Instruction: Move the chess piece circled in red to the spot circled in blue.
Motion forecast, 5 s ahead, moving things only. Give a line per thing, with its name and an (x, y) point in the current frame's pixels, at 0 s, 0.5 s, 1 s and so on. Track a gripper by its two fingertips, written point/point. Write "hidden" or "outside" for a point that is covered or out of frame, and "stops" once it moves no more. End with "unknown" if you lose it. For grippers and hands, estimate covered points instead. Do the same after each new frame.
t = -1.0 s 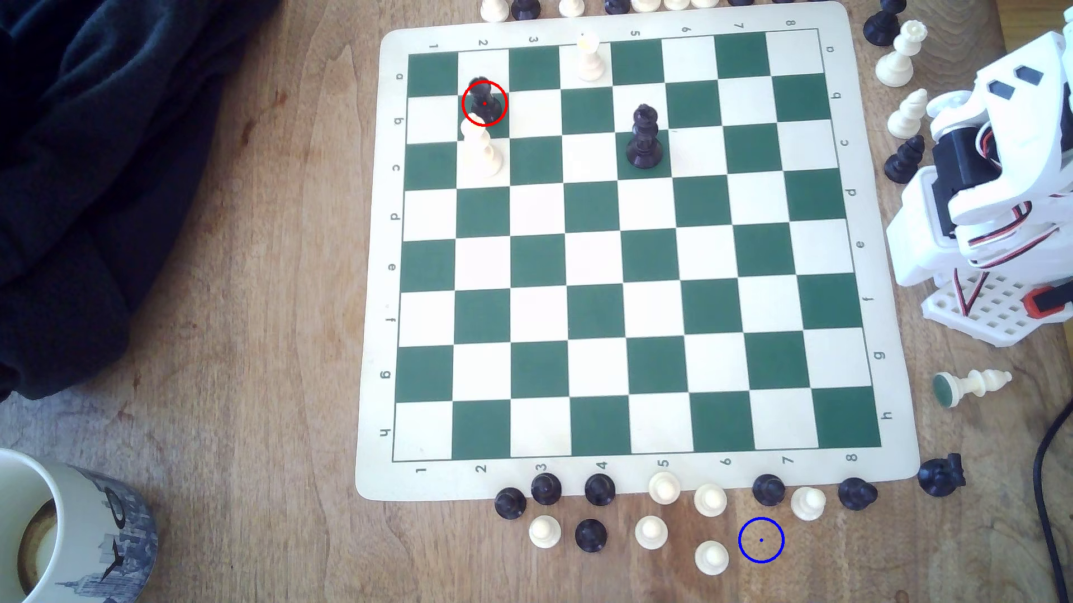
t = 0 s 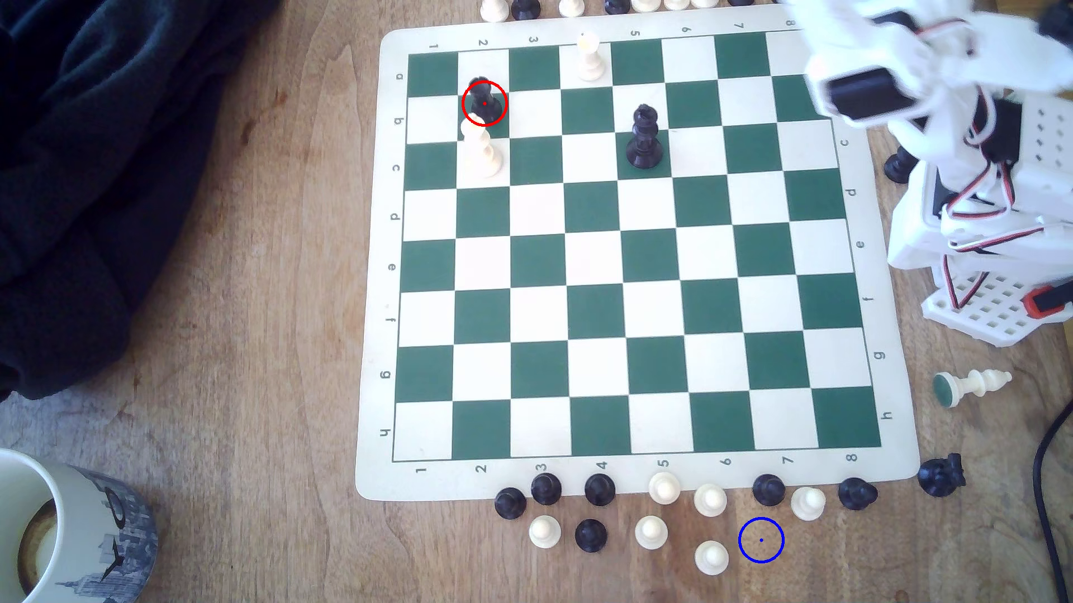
black chess piece: (485, 101) (485, 101) (485, 101) (485, 101) (485, 101) (485, 101) (485, 101) (485, 101) (485, 101) (479, 92) (467, 44)
gripper: outside (544, 5)/(544, 5) (485, 17)/(485, 17) (463, 41)/(472, 33) (468, 72)/(483, 59) (463, 86)/(480, 71) (468, 97)/(484, 83) (464, 106)/(479, 93) (464, 108)/(474, 99) (463, 107)/(472, 99) (443, 23)/(451, 13)

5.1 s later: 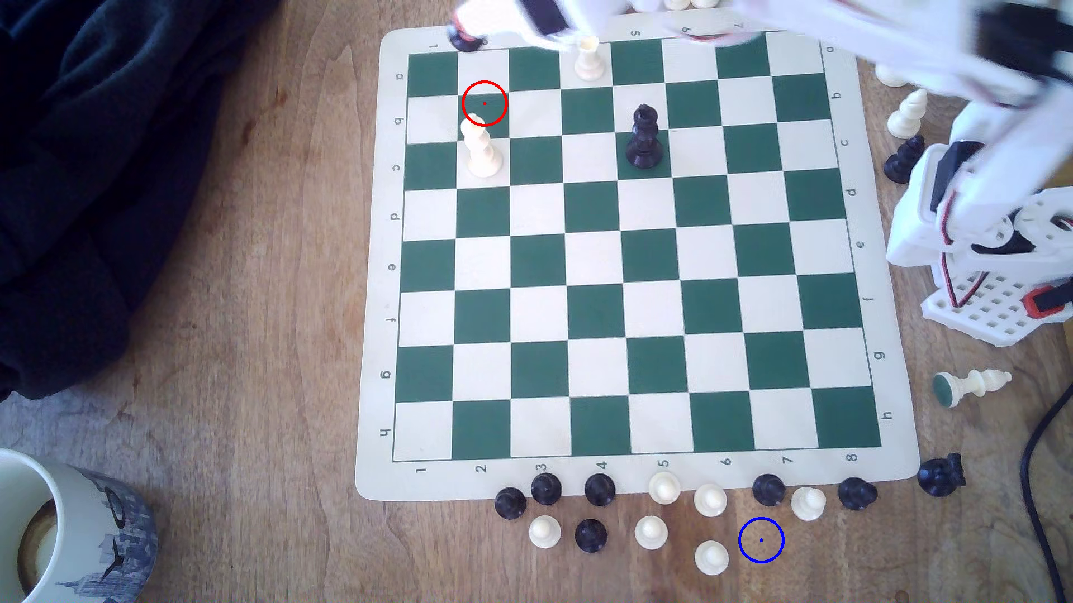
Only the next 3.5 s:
black chess piece: (464, 32) (643, 234) (764, 418) hidden hidden hidden hidden hidden
gripper: (458, 31)/(466, 20) (690, 257)/(686, 240) (783, 436)/(770, 421) (815, 541)/(800, 530) (791, 566)/(777, 556) (793, 579)/(778, 568) (796, 570)/(782, 560) (792, 565)/(778, 554)

